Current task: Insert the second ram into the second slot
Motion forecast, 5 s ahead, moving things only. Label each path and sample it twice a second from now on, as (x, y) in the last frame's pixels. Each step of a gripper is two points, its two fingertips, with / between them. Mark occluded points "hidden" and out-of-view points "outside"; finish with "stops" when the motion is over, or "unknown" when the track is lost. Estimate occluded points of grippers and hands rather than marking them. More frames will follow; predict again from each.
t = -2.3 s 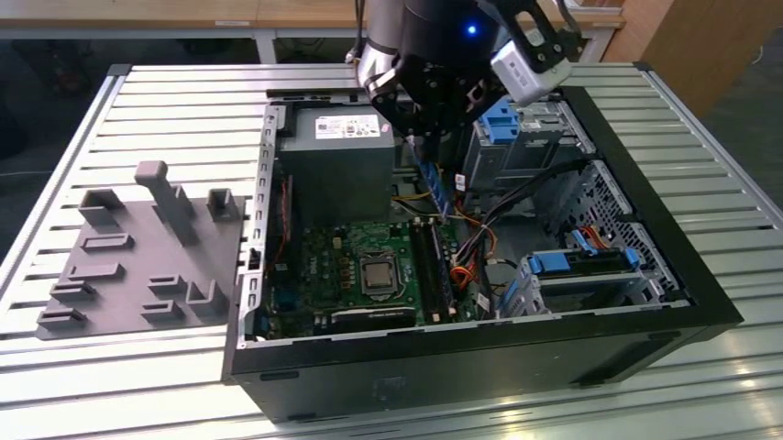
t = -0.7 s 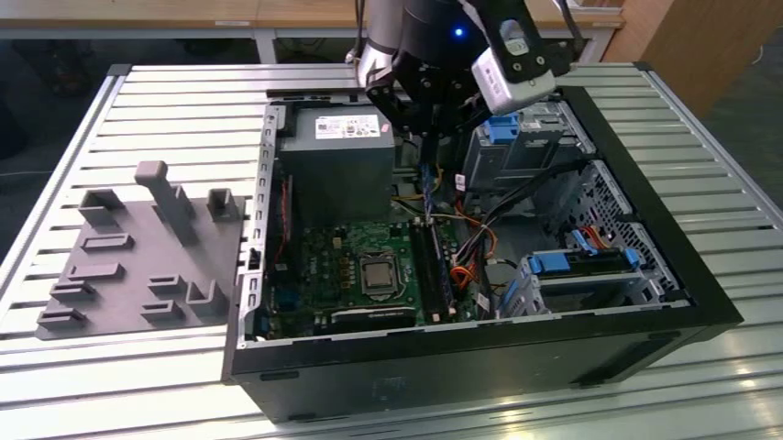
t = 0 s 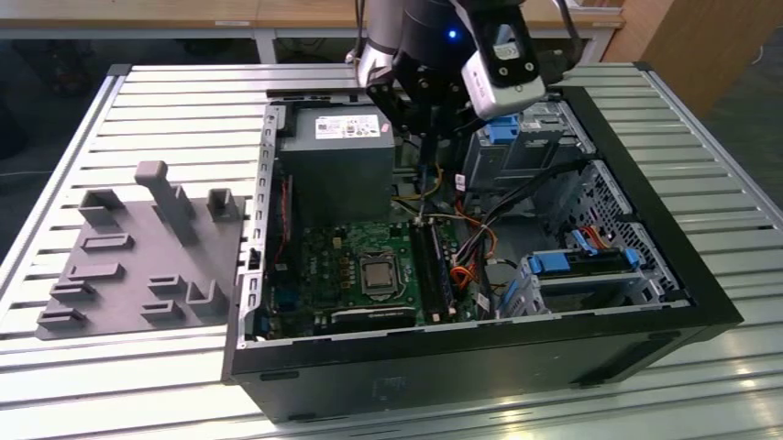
blue RAM stick: (427, 166) (427, 168) (427, 170) (427, 173) (427, 176) (428, 178) (428, 180) stops
gripper: (430, 161)/(428, 160) (430, 163)/(428, 162) (429, 165)/(428, 164) (429, 166)/(427, 166) (428, 168)/(426, 168) (428, 170)/(426, 170) (428, 171)/(426, 171) (427, 172)/(426, 172) stops

